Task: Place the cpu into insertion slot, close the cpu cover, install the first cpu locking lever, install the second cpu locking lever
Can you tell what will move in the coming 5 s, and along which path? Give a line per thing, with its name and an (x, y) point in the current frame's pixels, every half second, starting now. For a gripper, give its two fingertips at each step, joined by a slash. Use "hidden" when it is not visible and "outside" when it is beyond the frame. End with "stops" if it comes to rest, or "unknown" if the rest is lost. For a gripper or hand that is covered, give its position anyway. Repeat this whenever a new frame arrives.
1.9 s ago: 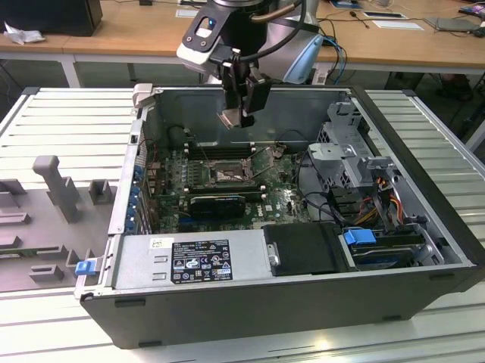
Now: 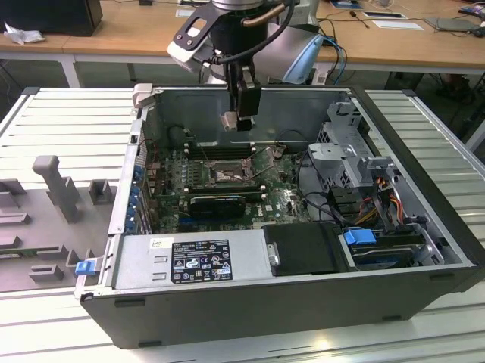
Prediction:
silver CPU chip: (237, 120) (237, 123) (237, 125) (237, 127) (237, 130) (237, 132) (236, 135) (236, 137) (236, 138) (236, 142) (236, 145)
gripper: (243, 130)/(237, 114) (243, 134)/(237, 118) (243, 136)/(237, 120) (243, 138)/(237, 121) (242, 140)/(237, 124) (242, 141)/(237, 125) (241, 146)/(237, 129) (241, 148)/(238, 131) (241, 149)/(238, 133) (240, 152)/(238, 136) (240, 155)/(237, 139)

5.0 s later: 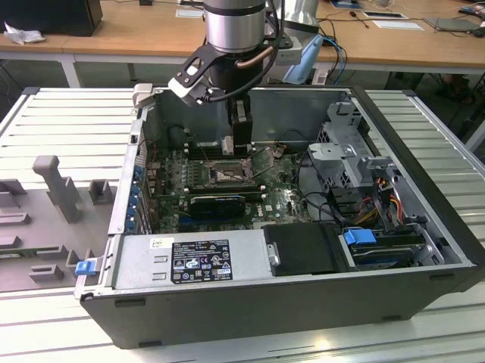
silver CPU chip: (236, 145) (236, 148) (236, 150) (236, 152) (236, 154) (235, 155) (235, 156) (234, 157) stops
gripper: (240, 155)/(237, 139) (240, 158)/(237, 142) (240, 160)/(237, 144) (239, 162)/(237, 146) (239, 164)/(237, 148) (239, 165)/(236, 149) (238, 166)/(236, 149) (238, 167)/(236, 150) (236, 167)/(234, 150) stops

